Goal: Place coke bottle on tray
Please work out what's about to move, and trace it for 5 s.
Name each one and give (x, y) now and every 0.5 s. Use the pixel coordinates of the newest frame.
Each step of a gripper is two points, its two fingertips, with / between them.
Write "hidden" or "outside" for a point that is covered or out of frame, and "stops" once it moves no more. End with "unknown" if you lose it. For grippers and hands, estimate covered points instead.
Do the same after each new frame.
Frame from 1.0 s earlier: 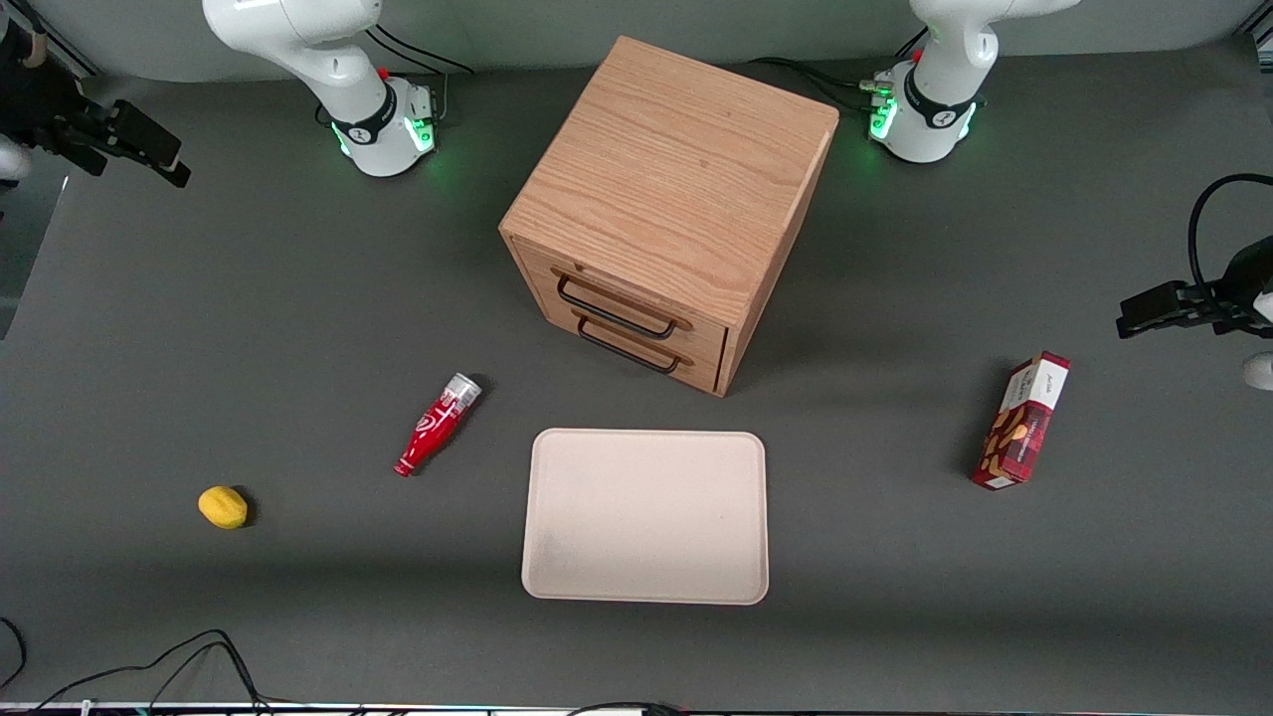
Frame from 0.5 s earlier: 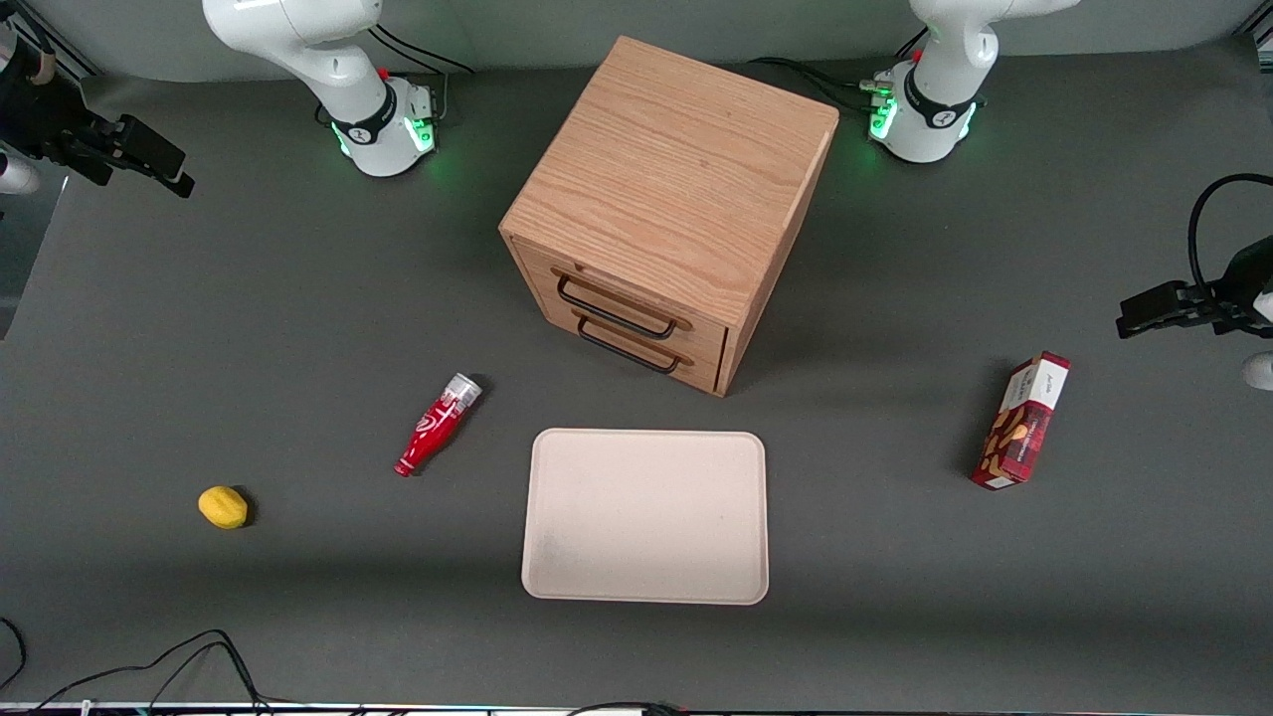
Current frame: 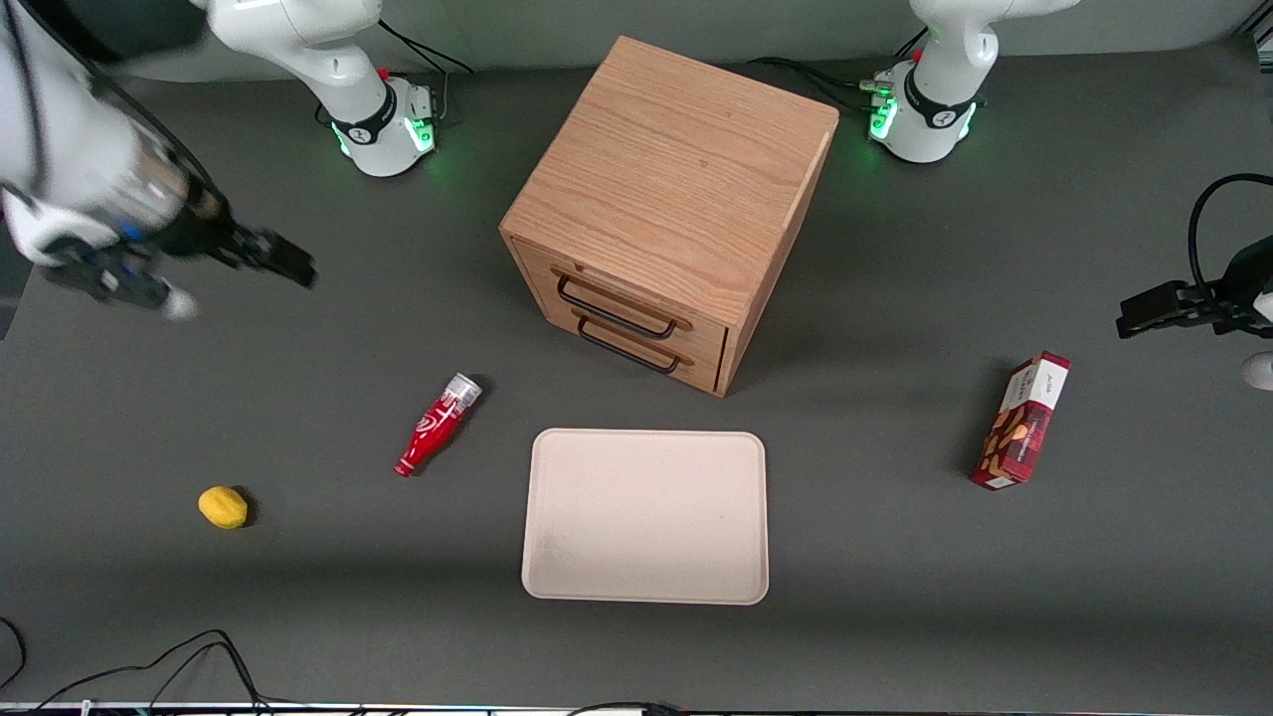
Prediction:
red coke bottle: (438, 424) (438, 424) (438, 424) (438, 424) (437, 428) (403, 431) (494, 466) (549, 493) (551, 497) stops
gripper: (244, 262)/(310, 279) (392, 392)/(439, 420) (419, 416)/(458, 446) (429, 411)/(461, 436) (433, 419)/(456, 436) (378, 424)/(411, 435) (494, 457)/(530, 460) (542, 488)/(572, 492) (540, 489)/(569, 493) (529, 489)/(574, 496) (527, 494)/(576, 501)

